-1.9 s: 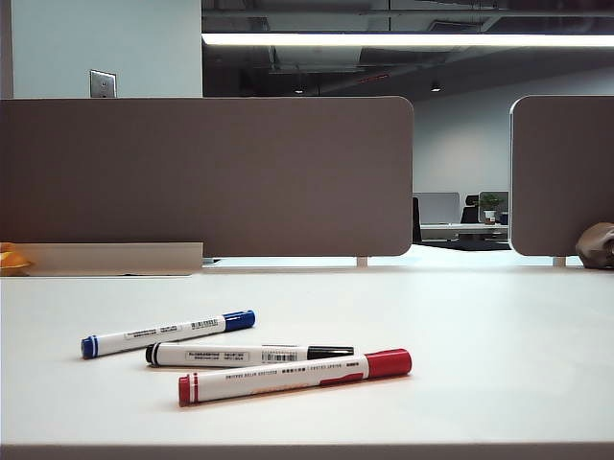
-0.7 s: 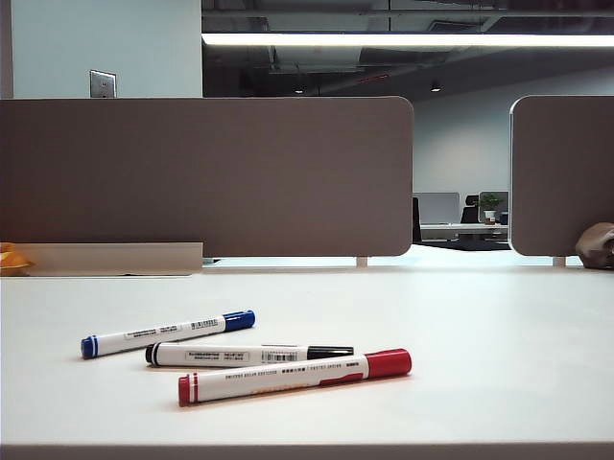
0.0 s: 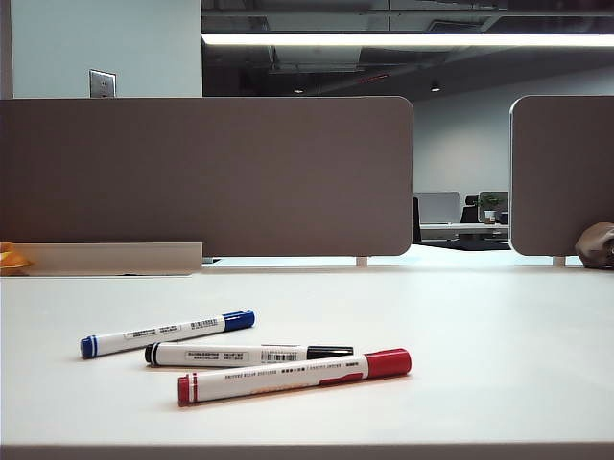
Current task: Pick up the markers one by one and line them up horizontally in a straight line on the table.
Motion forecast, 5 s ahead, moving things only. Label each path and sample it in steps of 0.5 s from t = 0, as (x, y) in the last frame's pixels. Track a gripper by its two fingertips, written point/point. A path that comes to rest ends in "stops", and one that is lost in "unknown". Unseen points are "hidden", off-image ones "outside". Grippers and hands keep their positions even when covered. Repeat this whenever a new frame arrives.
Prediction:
red-capped marker: (296, 378) (296, 378) (296, 378) (296, 378) (296, 378) (296, 378) (296, 378) (296, 378) (296, 378) (309, 377) (317, 379)
robot's right gripper: outside outside outside outside outside (538, 146)/(538, 147) (353, 238)/(356, 235) (345, 313)/(345, 304) (328, 369)/(329, 358) (312, 398)/(313, 384) (327, 401)/(328, 394)

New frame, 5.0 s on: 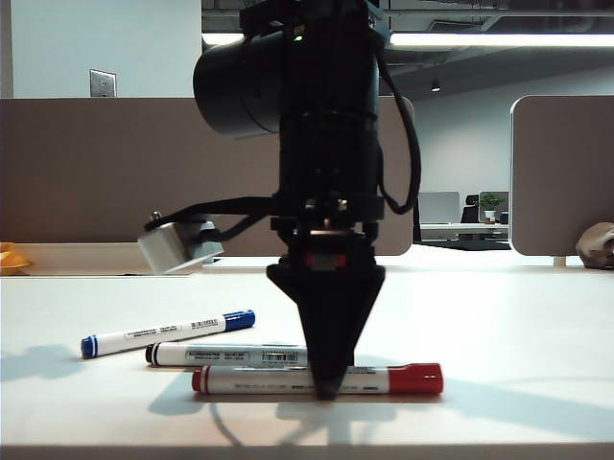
red-capped marker: (318, 379) (433, 375) (487, 370) (489, 365) (484, 364) (482, 363) (479, 363) (474, 362) stops
robot's right gripper: (330, 401)/(330, 395) (461, 396)/(458, 390) (511, 382)/(507, 376) (501, 377)/(498, 371) (494, 378)/(490, 372) (490, 379)/(487, 374) (489, 380)/(486, 374) (482, 383)/(476, 370) (484, 386)/(475, 365) (471, 375)/(462, 355) (447, 329)/(439, 310)

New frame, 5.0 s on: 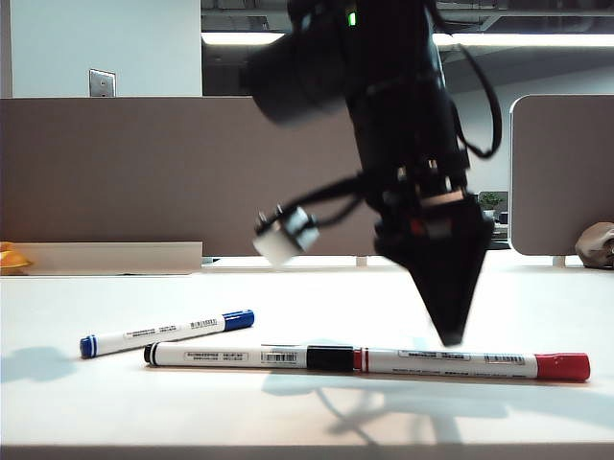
blue-capped marker: (168, 334) (168, 334) (168, 334) (168, 334) (168, 334) (165, 333) (171, 333) (170, 333) (149, 332) (90, 317) (51, 329)
robot's left gripper: outside (8, 150)/(9, 150) (98, 240)/(106, 252) (151, 279)/(158, 288) (152, 308)/(157, 316) (150, 333)/(153, 338) (149, 342)/(151, 347) (145, 350)/(147, 355) (118, 348)/(117, 353) (47, 327)/(46, 331) (11, 337)/(7, 341)
robot's right gripper: (456, 344)/(447, 324) (392, 197)/(393, 196) outside outside stops

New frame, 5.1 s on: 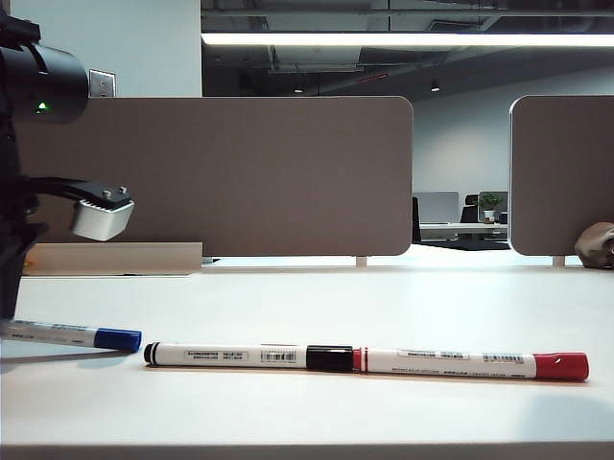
blue-capped marker: (44, 333) (29, 338) (38, 347) (45, 344) (50, 352) stops
robot's left gripper: (3, 340)/outside outside (7, 356)/outside (17, 352)/(2, 360) (24, 350)/(3, 363) (24, 350)/(2, 363) (28, 339)/(7, 352) (57, 336)/(36, 348) (84, 341)/(66, 352) (108, 260)/(99, 266) outside

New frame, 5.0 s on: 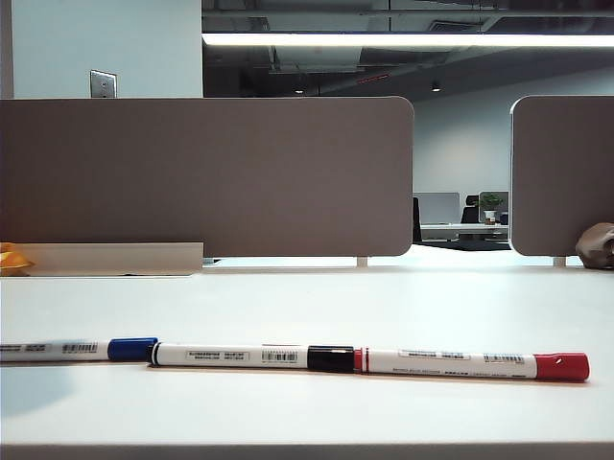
robot's right gripper: outside outside outside (520, 33)/(521, 34) (491, 106)/(492, 107) (520, 240)/(520, 240) (550, 311)/(550, 310) (550, 311)/(550, 310) (548, 290)/(548, 289) outside outside

